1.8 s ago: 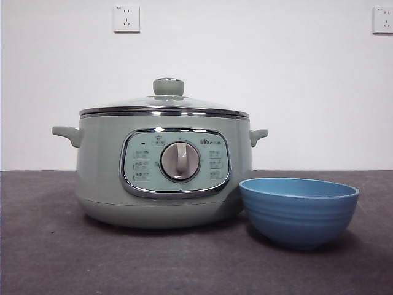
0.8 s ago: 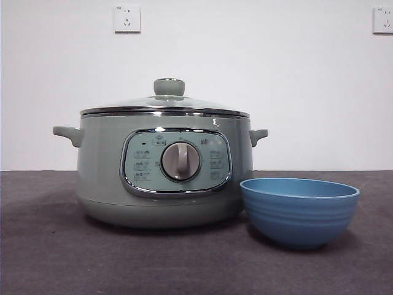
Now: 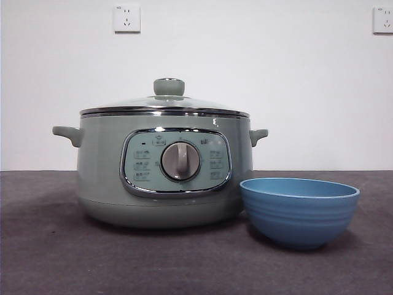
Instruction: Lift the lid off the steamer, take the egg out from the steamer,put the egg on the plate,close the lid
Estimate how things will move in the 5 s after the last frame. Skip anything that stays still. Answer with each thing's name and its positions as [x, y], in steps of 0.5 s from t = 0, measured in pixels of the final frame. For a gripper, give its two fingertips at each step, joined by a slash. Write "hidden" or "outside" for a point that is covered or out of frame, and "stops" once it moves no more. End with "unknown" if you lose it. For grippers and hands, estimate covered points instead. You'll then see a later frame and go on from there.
glass lid with green knob: [165, 103] [165, 103] [165, 103] [165, 103] [165, 103] [165, 103] [151, 40] hidden hidden hidden hidden
left gripper: outside outside [136, 20]/[161, 0] [149, 62]/[178, 49] [158, 92]/[186, 86] [161, 95]/[185, 91] [138, 23]/[166, 15] outside outside outside outside
right gripper: outside outside outside outside outside outside outside [258, 0]/[287, 36] [155, 76]/[201, 98] [147, 135]/[190, 148] [151, 162]/[184, 168]

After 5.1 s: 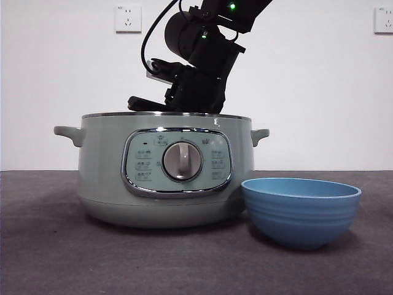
glass lid with green knob: hidden hidden hidden hidden hidden hidden hidden [131, 36] [159, 81] [164, 94] [163, 98]
brown egg: hidden [192, 55] [300, 7] [303, 147] [297, 195] hidden hidden hidden hidden hidden hidden
left gripper: outside outside outside outside outside outside outside [122, 15]/[152, 9] [151, 63]/[180, 61] [157, 80]/[185, 79] [156, 86]/[185, 83]
right gripper: [154, 166]/[182, 170] [173, 54]/[205, 65] [278, 7]/[316, 7] [276, 153]/[318, 144] [272, 203]/[309, 197] [271, 215]/[311, 210] [274, 129]/[314, 134] outside outside outside outside

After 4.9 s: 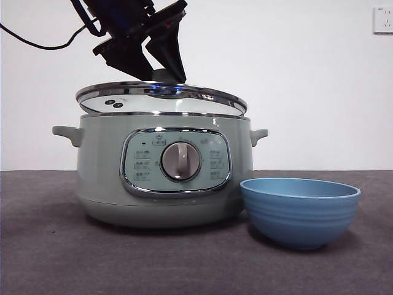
left gripper: [155, 84]/[184, 82] [159, 93]/[187, 90] [159, 94]/[187, 92] [155, 96]/[189, 92] [142, 53]/[182, 40] outside outside outside outside outside outside

